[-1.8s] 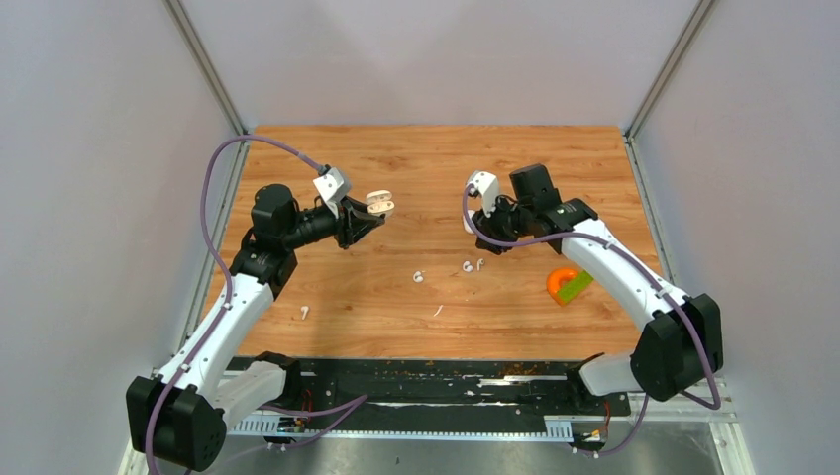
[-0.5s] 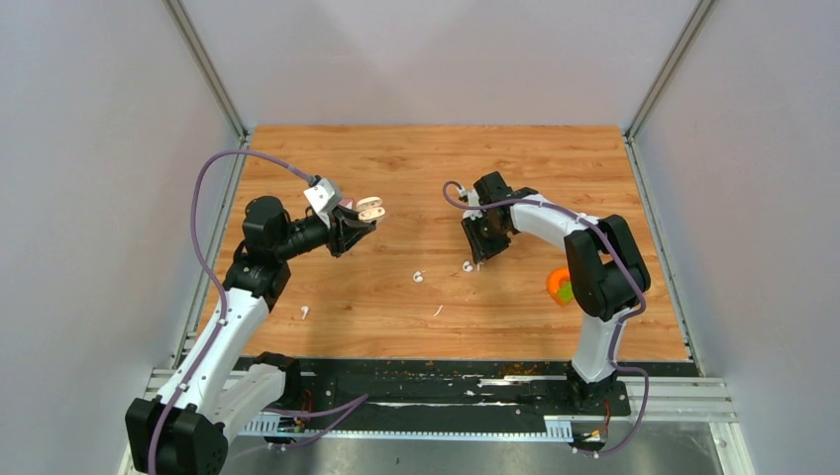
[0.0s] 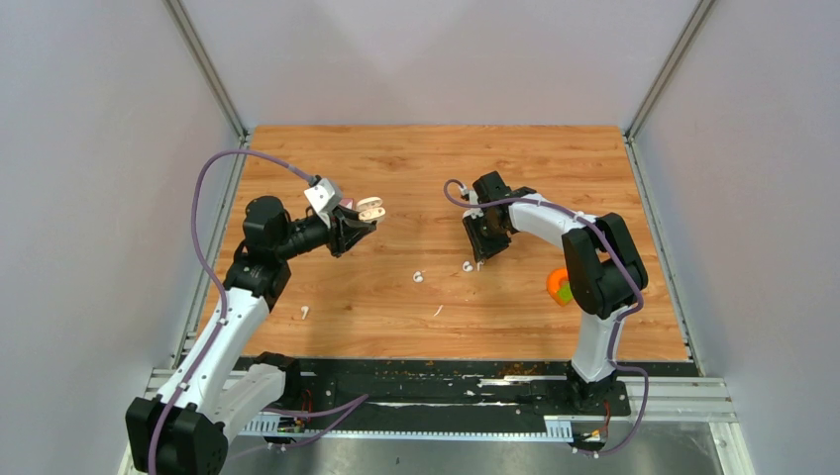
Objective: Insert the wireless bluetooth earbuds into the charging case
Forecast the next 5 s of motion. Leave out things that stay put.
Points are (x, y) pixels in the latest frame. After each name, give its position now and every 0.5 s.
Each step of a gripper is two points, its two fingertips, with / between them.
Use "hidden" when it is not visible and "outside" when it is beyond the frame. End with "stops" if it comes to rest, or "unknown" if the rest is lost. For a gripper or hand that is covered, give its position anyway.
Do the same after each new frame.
robot's right gripper: (476, 260)/(485, 257) (477, 262)/(488, 258) (481, 268)/(488, 265) (480, 266)/(488, 263) (478, 263)/(482, 262) (477, 256)/(481, 254) (475, 270)/(479, 267) (490, 263)/(498, 258) (491, 269)/(494, 261) (481, 272)/(482, 262) (484, 280)/(484, 272)

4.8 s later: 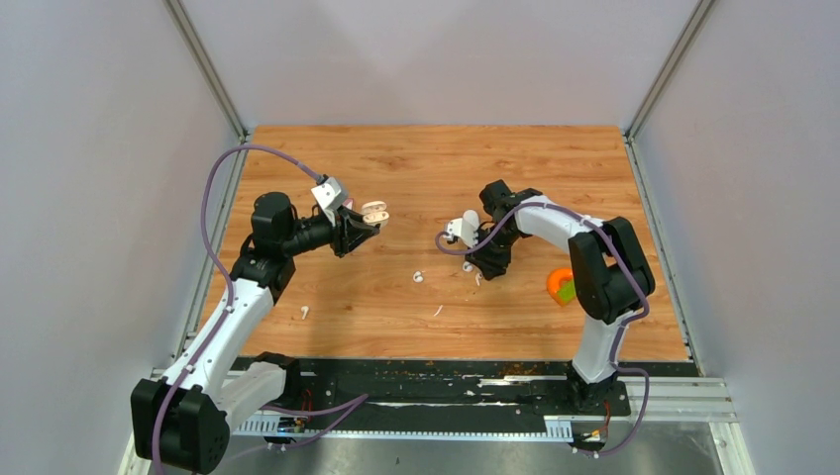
white stemmed earbud: (478, 278) (474, 276) (471, 274) (466, 260) hidden hidden (381, 198) hidden (458, 232) stops
robot's right gripper: (486, 279)/(487, 270) (475, 280)/(475, 273) (472, 282)/(472, 277) (470, 265)/(470, 260) (443, 213)/(444, 206) (402, 199)/(403, 191) (382, 196)/(382, 194) (431, 170)/(432, 168) (465, 242)/(466, 240) (449, 227)/(452, 222) (451, 233)/(455, 227)

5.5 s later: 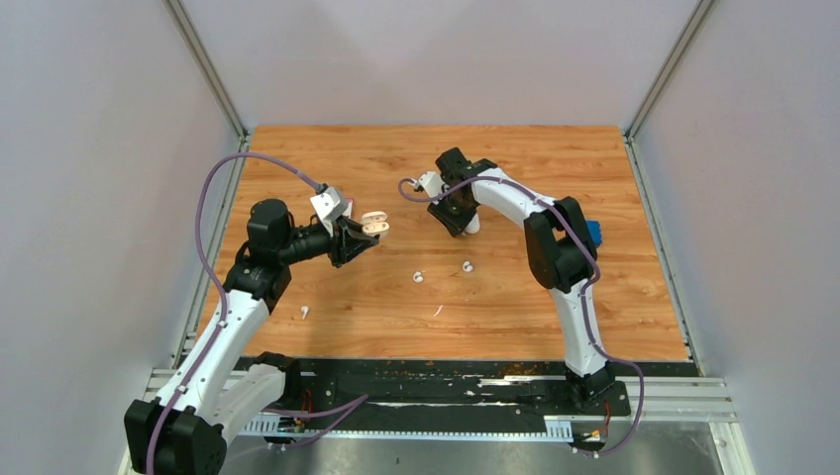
open cream charging case: (374, 223) (374, 223) (374, 223) (376, 222) (383, 209) (382, 182) (380, 177) (376, 174) stops
white stemmed earbud: (461, 234) (461, 234) (461, 234) hidden hidden (389, 147) (374, 155) (368, 160) stops
robot's left gripper: (374, 232)/(377, 239) (373, 232)/(377, 239) (373, 232)/(377, 239) (375, 232)/(378, 239) (383, 220)/(387, 226) (385, 193)/(389, 199) (384, 185)/(388, 192) (383, 180)/(387, 186) stops
robot's right gripper: (454, 235)/(459, 229) (454, 235)/(458, 229) (454, 234)/(458, 230) (453, 221)/(456, 217) (438, 171)/(441, 167) (388, 149)/(390, 143) (372, 157)/(374, 151) (364, 167)/(366, 160) stops

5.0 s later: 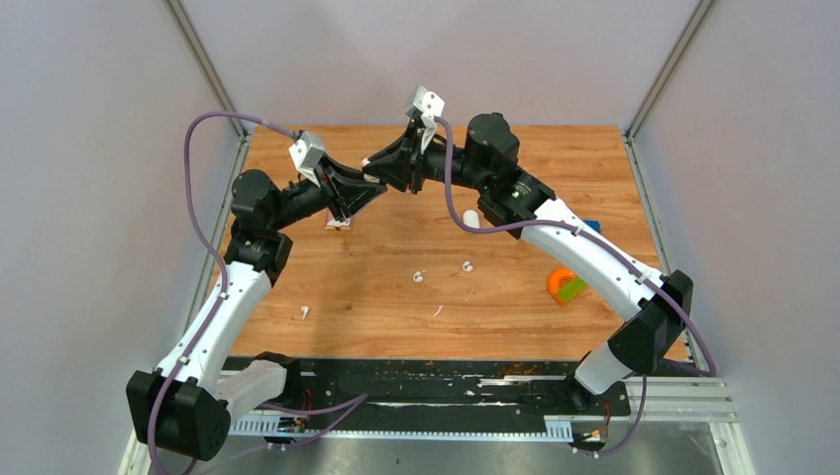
robot's right gripper: (363, 167)/(366, 161) (362, 168)/(365, 162) (361, 168)/(364, 162) (363, 166)/(366, 160) (363, 167)/(367, 161) (362, 174)/(367, 163) (363, 181)/(371, 161) (368, 162)/(378, 144) (358, 174)/(366, 161) stops

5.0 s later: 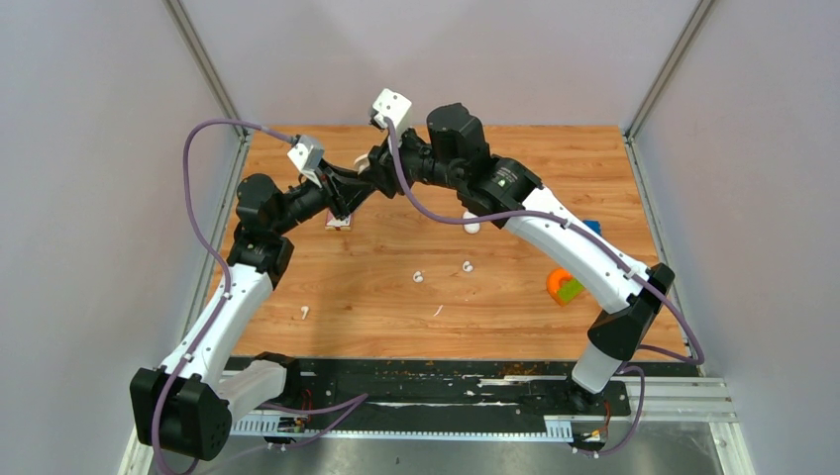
open cream charging case: (366, 165) (366, 167) (366, 167) (367, 169) (370, 172) stops
robot's left gripper: (373, 176)/(378, 181) (373, 176)/(378, 181) (373, 176)/(378, 182) (375, 179)/(379, 185) (375, 182)/(380, 187) (377, 189)/(381, 195) stops
robot's right gripper: (361, 175)/(370, 160) (362, 173)/(370, 161) (366, 170)/(375, 159) (370, 172)/(379, 160) (377, 170)/(384, 157) (374, 199)/(375, 181) (372, 200)/(374, 180) (371, 200)/(373, 181) (372, 197)/(376, 177) (373, 202)/(376, 180) (370, 203)/(374, 182)

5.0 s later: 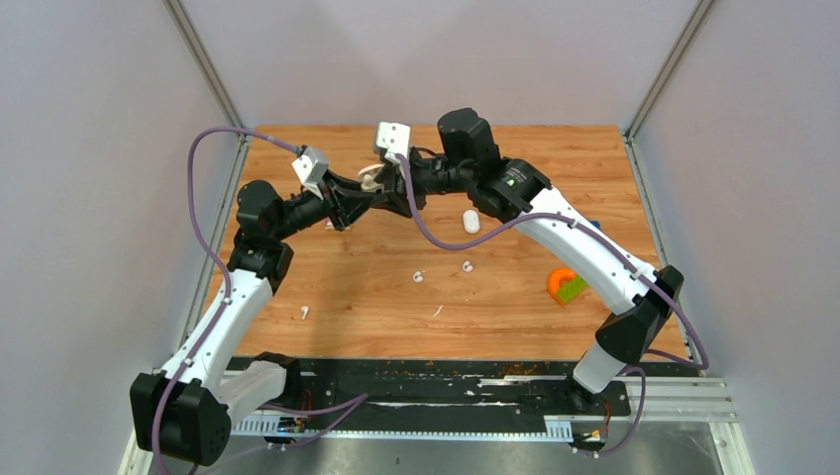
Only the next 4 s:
open cream charging case: (371, 177) (370, 178) (371, 178) (372, 177) (376, 180) (376, 187) (376, 194) stops
white stemmed earbud: (370, 181) (370, 182) (371, 182) (371, 181) (374, 184) (374, 191) (374, 198) stops
robot's left gripper: (377, 188)/(381, 194) (377, 188)/(381, 194) (377, 188)/(381, 194) (377, 187)/(382, 193) (379, 190)/(383, 196) (381, 199)/(385, 206) stops
robot's right gripper: (370, 204)/(374, 182) (368, 196)/(373, 174) (366, 199)/(370, 177) (371, 194)/(376, 172) (378, 196)/(381, 182) (375, 198)/(376, 183) (376, 208)/(377, 192) (374, 203)/(374, 195) (386, 180)/(387, 173)

